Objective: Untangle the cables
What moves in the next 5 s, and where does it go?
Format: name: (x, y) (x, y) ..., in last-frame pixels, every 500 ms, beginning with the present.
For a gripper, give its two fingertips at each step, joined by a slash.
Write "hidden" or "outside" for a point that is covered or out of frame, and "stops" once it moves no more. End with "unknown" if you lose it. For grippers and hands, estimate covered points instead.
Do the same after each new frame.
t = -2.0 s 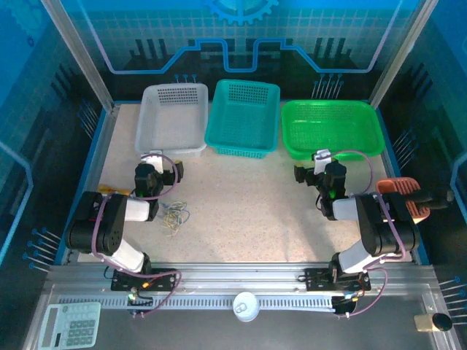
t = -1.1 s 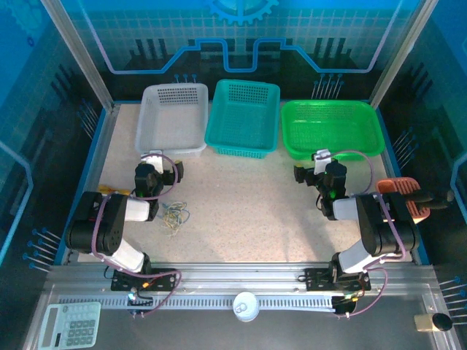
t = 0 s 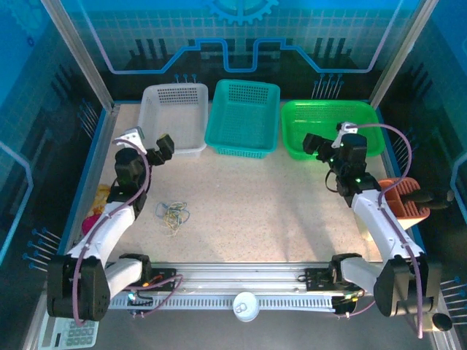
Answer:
thin blue cable: (172, 213) (172, 213) (172, 213) (172, 213) (172, 213) (172, 213) (172, 213) (180, 208) (216, 201) (243, 197) (243, 197)
thin yellow cable: (173, 219) (173, 219) (173, 219) (173, 219) (173, 219) (173, 219) (173, 219) (182, 214) (218, 208) (245, 203) (245, 203)
thin white cable: (174, 215) (174, 215) (174, 215) (174, 215) (174, 215) (174, 215) (174, 215) (182, 211) (218, 205) (245, 200) (245, 200)
robot's left gripper: (141, 142)/(165, 136) (158, 155)/(177, 144) (161, 156)/(180, 145) (161, 157)/(180, 146) (161, 161)/(180, 150) (149, 170)/(168, 156) (139, 164)/(155, 145) (143, 163)/(158, 144) (171, 162)/(187, 149) (203, 173)/(222, 165) (209, 178)/(230, 173)
robot's right gripper: (310, 136)/(334, 143) (245, 162)/(267, 164) (234, 157)/(254, 164) (249, 141)/(268, 151) (250, 143)/(268, 152) (209, 188)/(230, 184) (172, 222)/(190, 213) (182, 216)/(182, 216) (226, 194)/(227, 194) (251, 191)/(265, 187) (272, 184)/(297, 182)

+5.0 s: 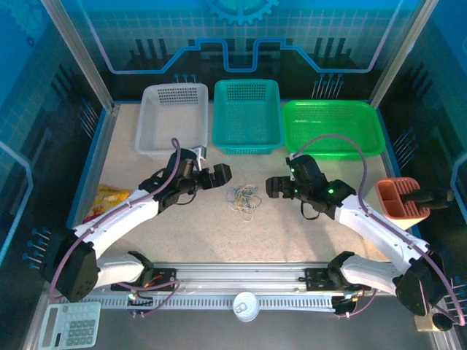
thin blue cable: (243, 197) (243, 197) (243, 197) (243, 197) (245, 196) (251, 180) (253, 186) stops
thin yellow cable: (245, 203) (245, 203) (245, 203) (245, 203) (247, 201) (251, 181) (250, 185) (253, 181) stops
thin white cable: (245, 200) (245, 200) (245, 200) (245, 200) (247, 198) (250, 179) stops
robot's left gripper: (209, 178)/(229, 173) (215, 186)/(238, 185) (214, 186)/(237, 184) (214, 186)/(237, 184) (213, 187)/(236, 185) (213, 185)/(235, 184) (212, 182)/(235, 182) (211, 182)/(234, 181) (211, 181)/(233, 179) (210, 183)/(230, 177) (211, 183)/(230, 176)
robot's right gripper: (271, 184)/(297, 182) (267, 196)/(278, 196) (255, 195)/(262, 197) (253, 194)/(257, 196) (257, 191)/(257, 191) (254, 164)/(254, 164) (258, 182)/(263, 182) (267, 176)/(280, 174) (270, 171)/(283, 171) (267, 185)/(279, 185) (264, 181)/(272, 183)

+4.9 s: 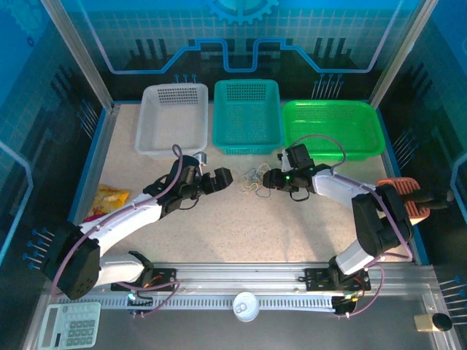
thin blue cable: (256, 182) (250, 185) (242, 198) (239, 203) (239, 203) (239, 203) (239, 203) (238, 201) (235, 183) (243, 182) (244, 182)
thin yellow cable: (253, 181) (245, 186) (237, 197) (234, 202) (234, 202) (234, 202) (234, 202) (233, 202) (231, 198) (238, 199) (240, 199)
thin white cable: (252, 180) (244, 185) (236, 197) (233, 202) (233, 202) (233, 202) (233, 202) (232, 201) (232, 196) (238, 197) (240, 196)
robot's left gripper: (210, 183)/(230, 176) (211, 183)/(230, 177) (211, 185)/(231, 178) (212, 185)/(231, 179) (211, 186)/(231, 179) (211, 186)/(231, 180) (211, 186)/(231, 179) (211, 186)/(231, 179) (211, 186)/(231, 179) (210, 185)/(230, 178) (213, 174)/(227, 167)
robot's right gripper: (265, 182)/(275, 184) (253, 185)/(253, 185) (254, 190)/(263, 190) (254, 193)/(266, 192) (252, 208)/(263, 207) (246, 203)/(257, 203) (239, 202)/(250, 202) (243, 201)/(243, 201) (244, 170)/(244, 170) (255, 160)/(255, 160) (255, 157)/(255, 157)

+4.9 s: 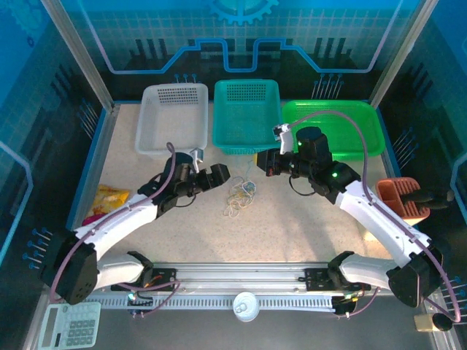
thin blue cable: (244, 182) (244, 182) (244, 182) (244, 182) (244, 182) (245, 180) (245, 176) (248, 160) (247, 137) (236, 115) (213, 95)
thin yellow cable: (240, 199) (240, 199) (240, 199) (240, 199) (240, 199) (241, 199) (241, 198) (245, 196) (248, 193) stops
thin white cable: (240, 196) (240, 196) (240, 196) (240, 196) (240, 196) (240, 196) (240, 196) (243, 193) (247, 187) (250, 184) (250, 184)
robot's left gripper: (211, 180)/(229, 172) (224, 166)/(232, 164) (232, 163)/(239, 161) (235, 164)/(241, 163) (239, 160)/(241, 160) (240, 158)/(241, 158) (246, 142)/(246, 142) (251, 127)/(251, 127) (247, 98)/(247, 98) (224, 65)/(224, 65) (175, 26)/(175, 26)
robot's right gripper: (255, 157)/(255, 157) (255, 158)/(255, 158) (254, 160)/(254, 160) (254, 160)/(254, 160) (254, 161)/(254, 161) (253, 163)/(258, 162) (251, 177)/(266, 175) (244, 180)/(258, 178) (249, 184)/(256, 184) (253, 187)/(254, 187) (253, 188)/(254, 188)

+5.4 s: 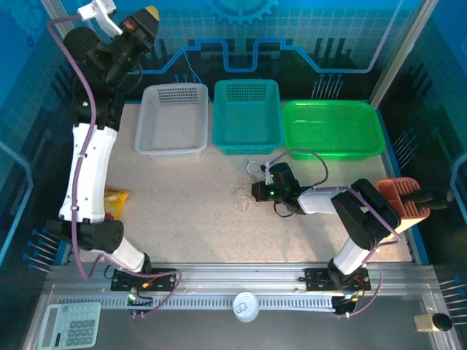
thin blue cable: (200, 80) (148, 64) (154, 57) (164, 78) (175, 101) (180, 124) (176, 135) stops
robot's left gripper: (153, 9)/(153, 9) outside outside (142, 15)/(142, 15) (164, 69)/(164, 69) (163, 83)/(171, 77) (150, 85)/(168, 71) (179, 127)/(196, 118) (202, 185)/(220, 178) (204, 184)/(222, 177) (205, 183)/(224, 176)
robot's right gripper: (253, 189)/(254, 189) (253, 190)/(254, 190) (249, 191)/(255, 191) (245, 187)/(259, 186) (250, 181)/(265, 178) (257, 180)/(276, 176) (261, 179)/(284, 176) (264, 181)/(280, 180) (262, 191)/(269, 190) (260, 193)/(265, 192) (261, 186)/(265, 186)

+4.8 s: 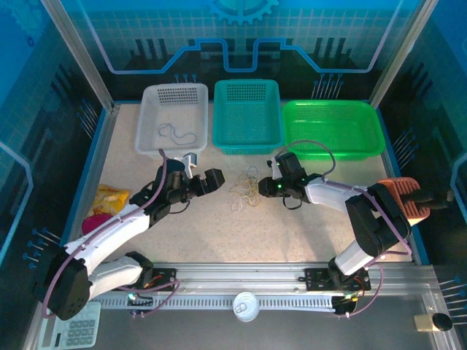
thin yellow cable: (247, 192) (247, 192) (250, 191) (252, 187) (252, 188) (254, 187) (252, 187) (255, 185) (256, 194) (255, 197) (257, 199)
thin white cable: (245, 189) (245, 189) (248, 188) (251, 185) (252, 184) (255, 182) (252, 182) (254, 173) (254, 170) (253, 171) (257, 166)
robot's left gripper: (205, 183)/(223, 176) (206, 183)/(224, 177) (207, 183)/(225, 177) (208, 181)/(226, 174) (221, 182)/(238, 179) (237, 184)/(254, 187) (244, 184)/(256, 187) (249, 187)/(251, 187) (248, 191)/(248, 191) (245, 195)/(246, 195) (246, 195)/(246, 195)
robot's right gripper: (260, 188)/(264, 188) (261, 185)/(265, 185) (261, 181)/(261, 181) (261, 166)/(261, 166) (262, 165)/(262, 165) (260, 164)/(260, 164) (256, 162)/(256, 162) (256, 149)/(256, 149) (267, 133)/(267, 133) (269, 122)/(269, 122) (287, 93)/(287, 93)

